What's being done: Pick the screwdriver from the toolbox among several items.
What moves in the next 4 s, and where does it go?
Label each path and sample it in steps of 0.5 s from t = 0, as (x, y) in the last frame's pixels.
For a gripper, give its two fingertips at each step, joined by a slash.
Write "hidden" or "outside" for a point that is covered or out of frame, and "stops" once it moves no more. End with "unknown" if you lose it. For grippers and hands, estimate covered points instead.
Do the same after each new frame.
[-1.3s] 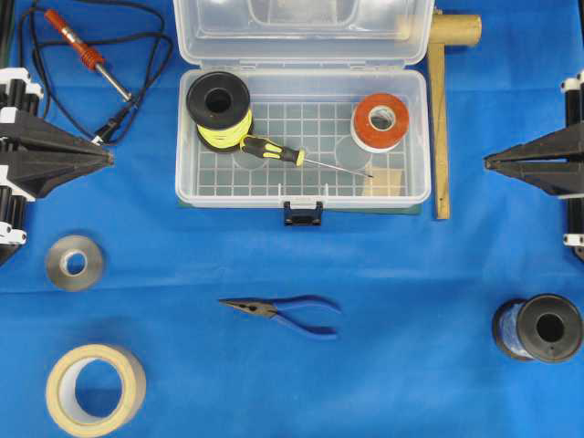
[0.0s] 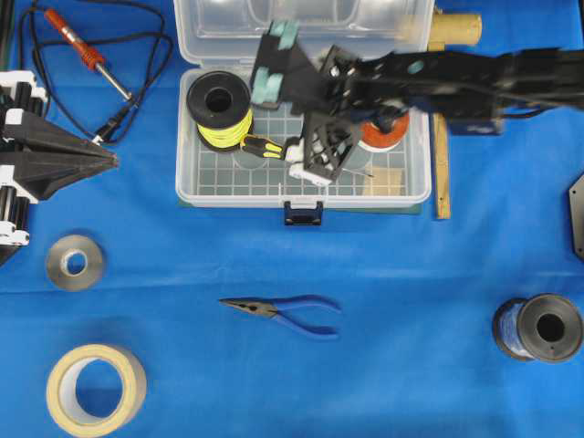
yellow and black screwdriver: (305, 159) (305, 159) (313, 133) (307, 206) (294, 277) (295, 282) (297, 276) stops
right gripper: (288, 130)/(281, 158) (276, 143)/(273, 158) (285, 117)/(281, 132) (278, 195)/(275, 212) (264, 266)/(262, 282) (266, 267)/(262, 286) (309, 242)/(305, 272) (381, 211)/(378, 257) (429, 191)/(427, 246)

